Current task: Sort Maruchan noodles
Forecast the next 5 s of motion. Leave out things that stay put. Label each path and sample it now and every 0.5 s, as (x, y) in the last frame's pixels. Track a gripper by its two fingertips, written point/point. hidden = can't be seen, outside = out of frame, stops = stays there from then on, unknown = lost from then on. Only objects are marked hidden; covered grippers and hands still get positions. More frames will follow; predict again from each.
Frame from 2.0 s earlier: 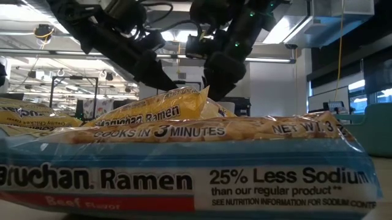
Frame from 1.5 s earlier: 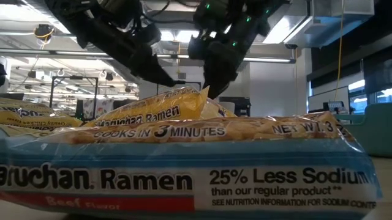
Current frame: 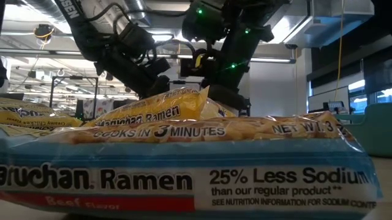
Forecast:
white plastic bin: hidden hidden (214, 120) (216, 120) (221, 120) (228, 120) (236, 120) (244, 119) (244, 119) (243, 119) (239, 119)
robot's left gripper: (176, 111)/(181, 111) (177, 110)/(181, 111) (180, 105)/(185, 105) (182, 109)/(185, 108) (181, 111)/(183, 110) (179, 112)/(183, 111) (180, 113)/(182, 112) (178, 105)/(181, 104) (164, 94)/(166, 89) (170, 124)/(175, 117) (172, 123)/(182, 120)
robot's right gripper: (202, 131)/(202, 131) (206, 143)/(206, 143) (212, 147)/(212, 147) (213, 146)/(213, 146) (209, 127)/(209, 127) (210, 117)/(210, 117) (202, 96)/(202, 96) (206, 90)/(206, 90) (253, 102)/(253, 101) (258, 124)/(258, 124) (256, 123)/(256, 123)

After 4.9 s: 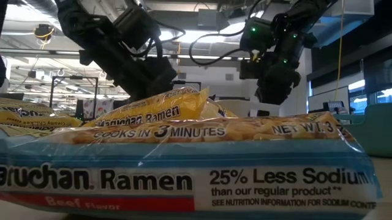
blue beef ramen packet: (184, 167) (184, 167) (184, 167) (184, 167) (184, 167) (184, 167) (184, 167) (185, 167) (186, 167) (190, 168) (193, 170)
yellow ramen packet: (163, 116) (163, 116) (163, 116) (163, 116) (163, 116) (163, 116) (163, 116) (162, 117) (169, 116) (184, 117) (192, 120)
white plastic bin: (241, 119) (228, 119) (217, 119) stops
robot's left gripper: (173, 123)/(182, 121) (166, 122)/(176, 120) (163, 105)/(167, 101) (149, 98)/(144, 89) (140, 118)/(132, 112) (125, 114)/(112, 104) (110, 130)/(106, 113) (122, 128)/(121, 111) (134, 128)/(133, 113) (147, 149)/(146, 140) (136, 112)/(128, 97)
robot's right gripper: (257, 124)/(257, 124) (248, 121)/(248, 121) (238, 102)/(238, 102) (257, 81)/(257, 82) (269, 105)/(257, 114) (298, 113)/(276, 122) (287, 134)/(265, 130) (246, 133)/(233, 114) (230, 132)/(220, 119) (226, 133)/(221, 128) (229, 123)/(229, 123)

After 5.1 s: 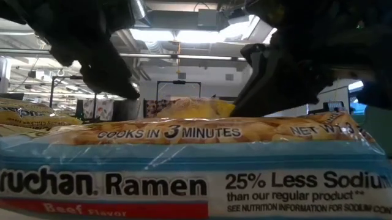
yellow ramen packet: (194, 121) (196, 123) (196, 123) (196, 123) (196, 123) (197, 124) (200, 125) (202, 122) (201, 116) (201, 108) (203, 95)
robot's left gripper: (137, 99)/(128, 81) (145, 104)/(141, 81) (142, 118)/(135, 100) (141, 111)/(124, 96) (134, 136)/(139, 121) (138, 148)/(148, 129) (142, 158)/(151, 138) (163, 151)/(167, 130) (174, 135)/(175, 124) (176, 131)/(176, 123) (178, 129)/(178, 121)
robot's right gripper: (231, 119)/(231, 118) (229, 88)/(228, 88) (226, 91)/(226, 91) (255, 97)/(252, 97) (270, 100)/(265, 120) (264, 82)/(269, 123) (233, 116)/(245, 145) (219, 105)/(230, 130) (211, 96)/(222, 118) (211, 94)/(215, 104) (210, 92)/(213, 99)

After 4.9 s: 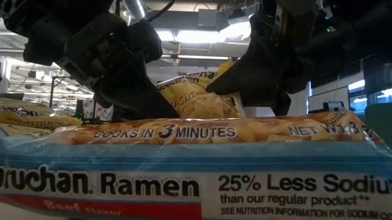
yellow ramen packet: (201, 100) (209, 78) (218, 56) (222, 44) (213, 67) (204, 90) (198, 109) (201, 113) stops
white plastic bin: (217, 119) (217, 119) (217, 119) (216, 119) (213, 119) (209, 119) (207, 119) (209, 119) stops
robot's left gripper: (177, 130)/(177, 122) (170, 118)/(166, 106) (146, 85)/(138, 69) (152, 77)/(144, 59) (170, 91)/(165, 81) (173, 90)/(170, 83) (173, 91)/(171, 84) (173, 91)/(171, 84) (175, 89)/(172, 82) (137, 77)/(131, 72) (176, 73)/(184, 64)
robot's right gripper: (210, 92)/(213, 99) (210, 87)/(212, 93) (215, 44)/(216, 52) (239, 30)/(240, 34) (225, 64)/(225, 65) (209, 100)/(210, 101) (207, 107)/(209, 107) (210, 111)/(215, 108) (218, 86)/(221, 86) (239, 49)/(234, 59) (239, 50)/(233, 60)

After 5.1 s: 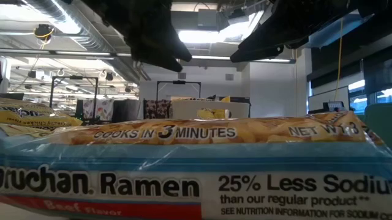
yellow creamy chicken ramen packet: (28, 116) (28, 116) (28, 116) (29, 117) (36, 118) (32, 115) (33, 119) (33, 125) (48, 128) (72, 129) (87, 130)
robot's left gripper: (182, 70)/(190, 60) (102, 63)/(84, 60) (1, 72)/outside (9, 102)/outside (20, 105)/outside (19, 107)/(5, 119) (33, 78)/(23, 89) (46, 54)/(39, 60) (20, 73)/(13, 77) (28, 131)/(18, 134) (86, 85)/(77, 79)
robot's right gripper: (239, 50)/(233, 60) (240, 53)/(234, 62) (237, 54)/(233, 63) (236, 56)/(233, 63) (236, 56)/(233, 63) (236, 56)/(233, 63) (235, 55)/(233, 63) (234, 55)/(233, 64) (236, 55)/(234, 64) (235, 54)/(234, 63) (231, 35)/(229, 52)

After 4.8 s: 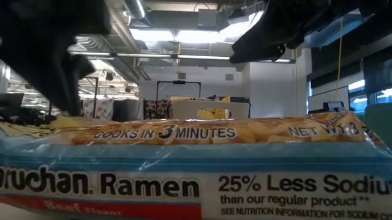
yellow creamy chicken ramen packet: (86, 130) (89, 130) (91, 130) (92, 130) (92, 128) (93, 125) hidden hidden hidden hidden hidden
robot's left gripper: (75, 115)/(66, 112) (77, 105)/(67, 104) (124, 102)/(119, 98) (121, 87)/(115, 85) (78, 127)/(73, 131) (88, 129)/(80, 129) (94, 105)/(87, 104) (121, 125)/(118, 126) (106, 114)/(97, 110) (126, 102)/(120, 99) (116, 147)/(110, 150)
robot's right gripper: (233, 50)/(232, 60) (221, 41)/(218, 59) (216, 61)/(214, 77) (195, 73)/(197, 87) (139, 115)/(146, 116) (177, 134)/(177, 133) (262, 86)/(261, 87) (238, 122)/(238, 122) (266, 115)/(266, 115) (242, 93)/(249, 117) (218, 110)/(237, 147)

